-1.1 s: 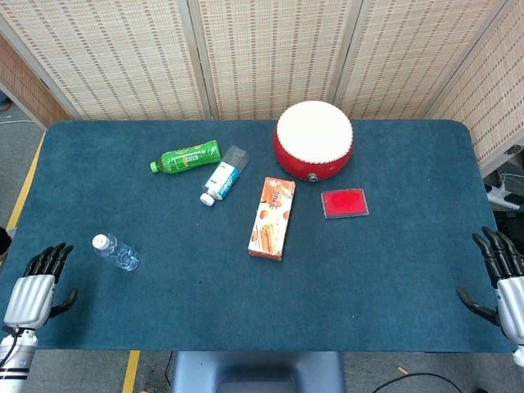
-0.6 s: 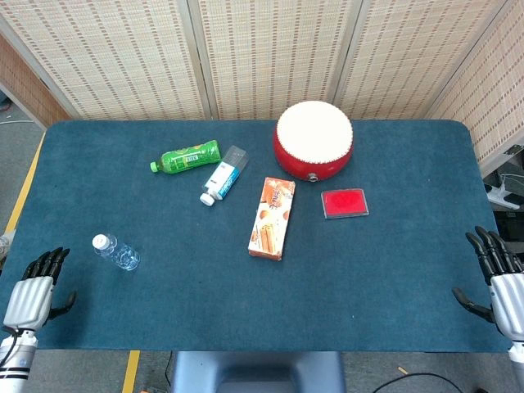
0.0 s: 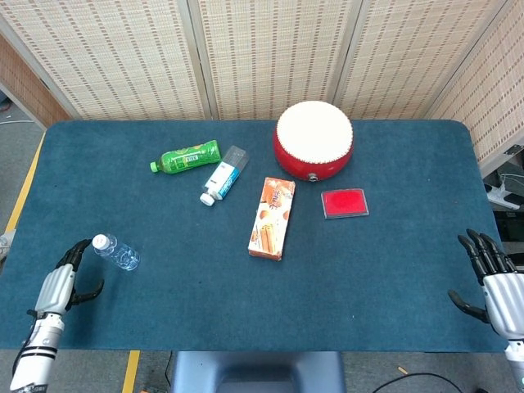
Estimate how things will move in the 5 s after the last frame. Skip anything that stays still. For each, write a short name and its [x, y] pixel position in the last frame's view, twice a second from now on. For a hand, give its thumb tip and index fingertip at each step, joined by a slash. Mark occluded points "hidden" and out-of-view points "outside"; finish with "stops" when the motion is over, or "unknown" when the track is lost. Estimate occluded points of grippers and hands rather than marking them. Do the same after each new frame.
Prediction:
small clear water bottle with white cap: [117, 252] [119, 251] [122, 248] [120, 255] [104, 242] [103, 236] [108, 237] [89, 237] [119, 242] [100, 245] [91, 226]
left robot hand: [102, 280]/[91, 240] [124, 270]/[108, 233] [134, 263]/[115, 228] [128, 255]/[122, 239] [115, 242]/[109, 226] [115, 245]/[109, 221] [111, 237]/[114, 221] [100, 247]/[92, 223] [124, 242]/[124, 227] [112, 245]/[106, 228] [102, 228]/[97, 212]
right robot hand: [449, 291]/[458, 236] [447, 290]/[454, 234] [446, 290]/[454, 233] [447, 289]/[454, 233] [446, 290]/[452, 234] [445, 291]/[450, 235] [443, 292]/[448, 236] [445, 292]/[449, 237] [444, 293]/[447, 237] [442, 294]/[445, 238] [441, 295]/[443, 239]

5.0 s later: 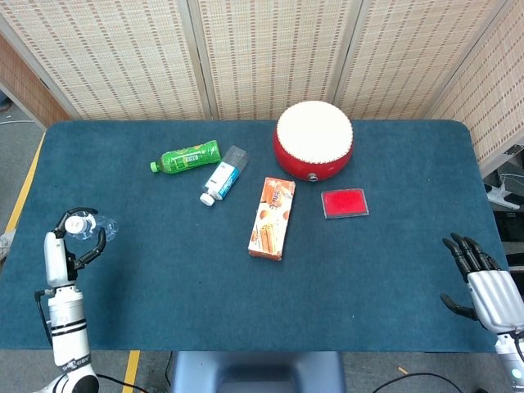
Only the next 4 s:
small clear water bottle with white cap: [91, 226] [111, 243] [109, 236] [129, 249] [128, 251] [124, 248] [128, 258] stops
left robot hand: [102, 228]/[97, 212] [123, 244]/[118, 228] [121, 239]/[117, 222] [140, 253]/[135, 234] [139, 255]/[126, 223] [134, 251]/[114, 213] [135, 253]/[116, 213] [114, 255]/[98, 212] [88, 264]/[79, 220]

